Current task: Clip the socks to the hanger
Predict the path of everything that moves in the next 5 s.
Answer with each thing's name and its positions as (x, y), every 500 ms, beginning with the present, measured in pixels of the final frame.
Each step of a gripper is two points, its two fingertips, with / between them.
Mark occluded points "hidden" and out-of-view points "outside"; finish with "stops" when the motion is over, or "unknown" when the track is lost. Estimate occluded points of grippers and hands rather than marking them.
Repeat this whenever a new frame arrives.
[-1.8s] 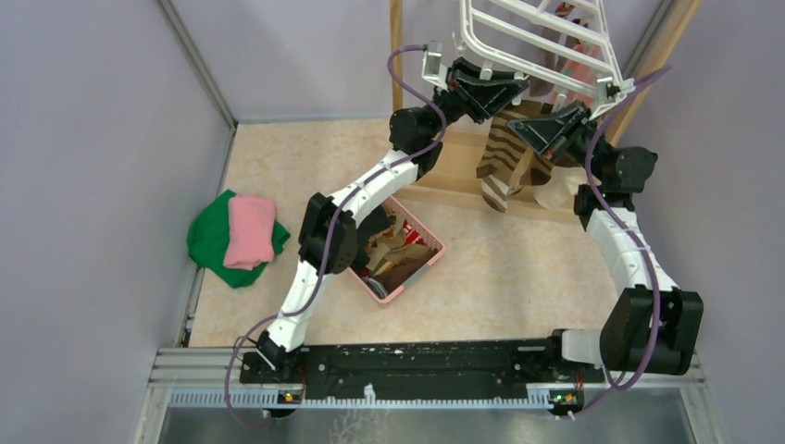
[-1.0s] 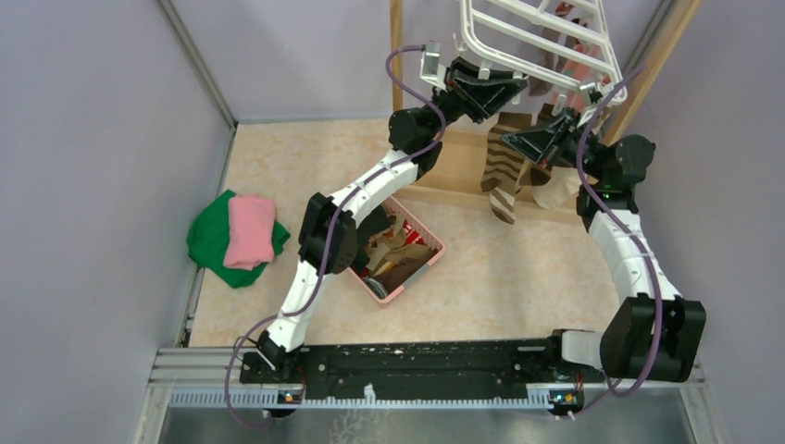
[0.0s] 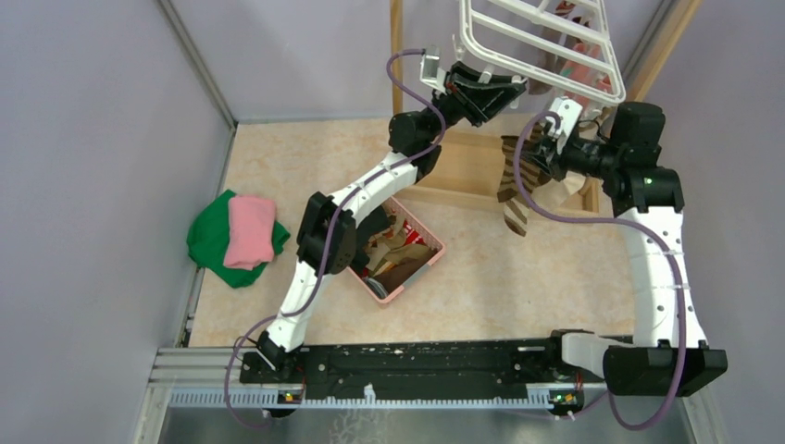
brown striped sock: (516, 178) (514, 168) (509, 157) (503, 149) (498, 151) (494, 154) (493, 150) (510, 164) (525, 187) (532, 202) (537, 199)
robot's left gripper: (523, 79)/(523, 84) (521, 77)/(521, 81) (518, 73)/(518, 78) (516, 72)/(516, 76) (516, 72)/(516, 76) (515, 71)/(514, 75) (514, 70)/(514, 75) (511, 76)/(510, 94) (475, 102)/(481, 120) (460, 110)/(469, 128) (469, 96)/(478, 117)
robot's right gripper: (517, 151)/(518, 149) (516, 134)/(517, 133) (505, 126)/(506, 125) (506, 113)/(506, 113) (499, 121)/(500, 120) (495, 123)/(495, 122) (496, 115)/(496, 115) (504, 136)/(505, 135) (524, 164)/(525, 163) (531, 172)/(531, 171) (536, 169)/(537, 169)

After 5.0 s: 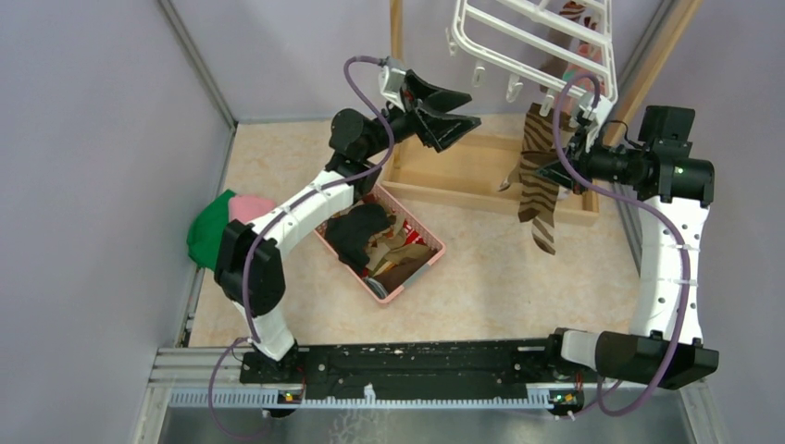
robot's left gripper: (469, 96)/(478, 117) (491, 91)/(500, 109) (500, 79)/(513, 97) (504, 69)/(517, 89) (507, 67)/(518, 88) (508, 75)/(516, 99) (499, 93)/(503, 122) (509, 82)/(508, 108) (521, 75)/(520, 100) (527, 72)/(529, 96) (534, 69)/(537, 92)

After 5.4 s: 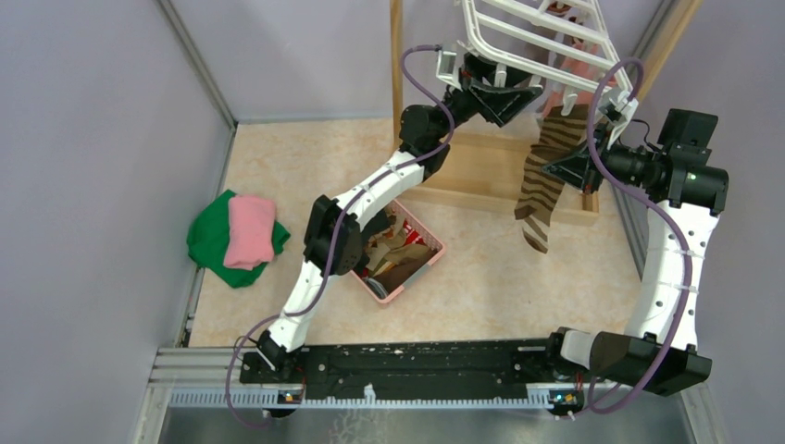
brown striped sock: (538, 196) (538, 196) (538, 196) (539, 196) (539, 187) (538, 176) (531, 173) (523, 170) (517, 163) (516, 158) (517, 157)
robot's left gripper: (534, 67)/(539, 88) (538, 69)/(545, 92) (540, 71)/(547, 90) (542, 76)/(545, 83) (543, 77)/(545, 82) (544, 82)/(546, 87) (544, 83)/(546, 87) (539, 84)/(541, 87) (534, 81)/(535, 83) stops
robot's right gripper: (543, 165)/(543, 165) (544, 165)/(544, 164) (544, 165)/(545, 164) (545, 165)/(546, 164) (549, 153)/(550, 152) (547, 143)/(547, 142) (537, 145)/(538, 145) (523, 150)/(524, 150) (524, 135)/(525, 134) (525, 128)/(526, 128) (526, 123)/(527, 123)

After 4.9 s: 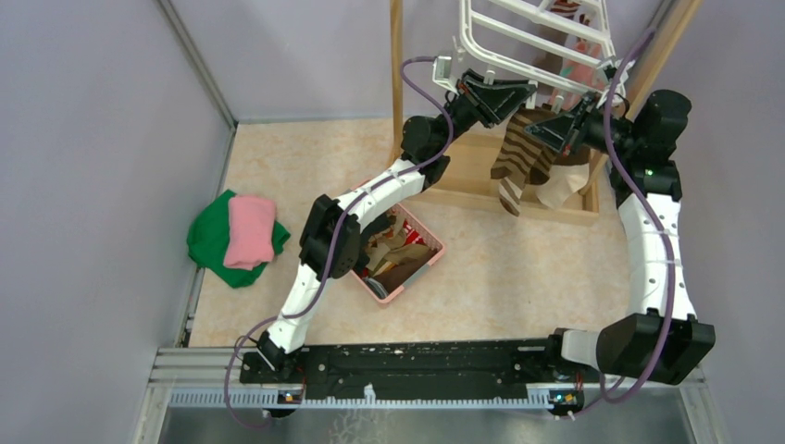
brown striped sock: (516, 157) (518, 155) (515, 159) (517, 149) (515, 150) (518, 153) (510, 139) (511, 143) (511, 147) (505, 145) (501, 143)
robot's left gripper: (532, 82)/(532, 84) (532, 82)/(532, 85) (531, 81)/(531, 83) (531, 81)/(532, 84) (531, 80)/(532, 85) (527, 82)/(531, 95) (496, 111)/(503, 127) (457, 162)/(469, 186) (419, 202)/(437, 225) (394, 217)/(417, 231) (392, 222)/(412, 243)
robot's right gripper: (525, 126)/(526, 126) (529, 118)/(529, 118) (526, 124)/(527, 124) (527, 114)/(527, 114) (528, 112)/(528, 111) (528, 118)/(529, 118) (524, 139)/(534, 131) (525, 196)/(544, 172) (510, 262)/(525, 233) (511, 277)/(525, 247) (507, 280)/(518, 248)

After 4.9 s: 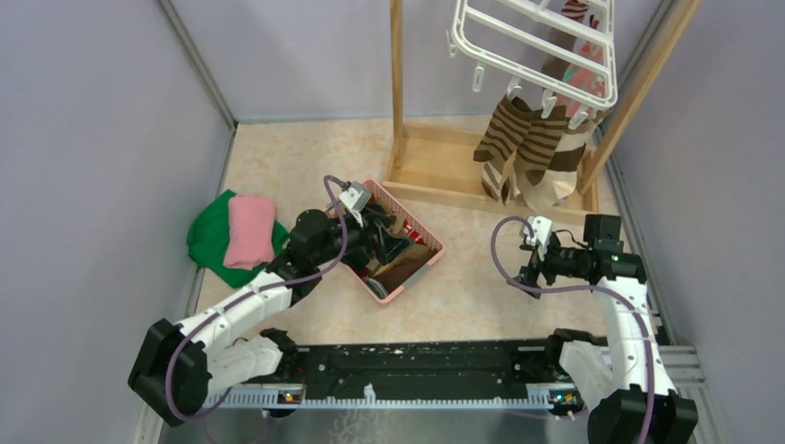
white clip hanger: (534, 42) (534, 42) (534, 42) (534, 42) (534, 42) (534, 42) (534, 42) (535, 43) (544, 41) (554, 35) (556, 38)
brown striped sock: (502, 144) (501, 142) (499, 140) (501, 140) (500, 140) (502, 140) (502, 141) (513, 146) (543, 151) (577, 147) (595, 137)
brown striped sock: (536, 150) (537, 149) (537, 147) (538, 147) (538, 147) (539, 145) (540, 145) (544, 147) (566, 148) (594, 140) (608, 130)
robot's left gripper: (393, 220)/(413, 239) (383, 225)/(405, 241) (383, 230)/(403, 250) (385, 225)/(403, 246) (382, 225)/(400, 245) (381, 227)/(398, 247) (381, 229)/(398, 249) stops
robot's right gripper: (507, 280)/(519, 248) (507, 280)/(518, 248) (512, 235)/(527, 212) (516, 180)/(533, 163) (509, 167)/(530, 153) (501, 155)/(520, 147) (508, 144)/(510, 143) (521, 148)/(521, 148) (557, 150)/(558, 150) (596, 145)/(596, 145) (613, 121)/(614, 121)

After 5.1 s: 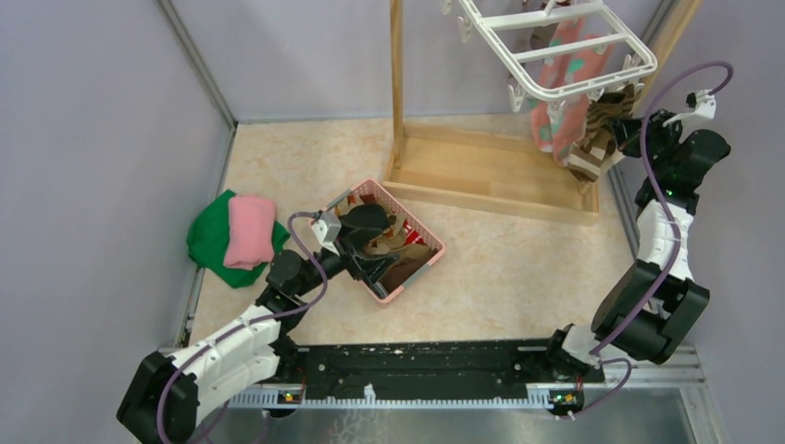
brown striped sock: (597, 135) (588, 143) (582, 146) (552, 153) (560, 150) (550, 153) (559, 149) (552, 152) (557, 153) stops
brown striped sock: (610, 128) (602, 133) (599, 137) (582, 146) (588, 143) (579, 145) (587, 142) stops
black sock: (359, 233) (359, 233) (359, 233) (359, 233) (359, 233) (359, 233) (359, 233) (359, 233) (359, 233) (385, 228) (423, 219)
robot's left gripper: (383, 231)/(399, 254) (385, 233)/(401, 257) (385, 233)/(400, 256) (384, 231)/(398, 257) (385, 217)/(400, 244) (383, 219)/(400, 241) (375, 223)/(390, 229) (360, 208)/(381, 218) (369, 213)/(373, 215) (381, 191)/(381, 191) (404, 190)/(404, 190)
robot's right gripper: (614, 119)/(614, 119) (599, 136)/(600, 136) (595, 140)/(596, 140) (576, 154)/(593, 152) (567, 167)/(588, 152) (549, 197)/(565, 176) (524, 226)/(539, 200) (520, 228)/(536, 203) (520, 228)/(536, 202) (520, 228)/(535, 202) (500, 244)/(507, 210)

